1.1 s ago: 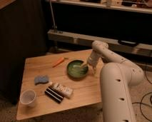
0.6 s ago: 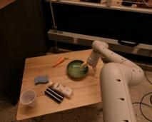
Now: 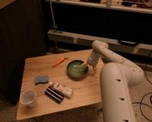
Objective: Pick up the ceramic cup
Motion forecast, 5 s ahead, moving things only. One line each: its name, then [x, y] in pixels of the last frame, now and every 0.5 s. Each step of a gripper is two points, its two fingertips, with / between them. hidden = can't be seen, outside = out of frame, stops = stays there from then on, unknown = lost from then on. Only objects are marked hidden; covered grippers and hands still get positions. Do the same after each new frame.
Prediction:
robot's right gripper: [80, 69]/[93, 73] [80, 69]/[93, 73] [80, 69]/[93, 73] [75, 68]/[89, 70] [63, 72]/[79, 72] [47, 75]/[63, 72] [37, 83]/[53, 76] [34, 89]/[50, 80] [32, 92]/[47, 82] [31, 94]/[43, 86] [29, 95]/[40, 88]

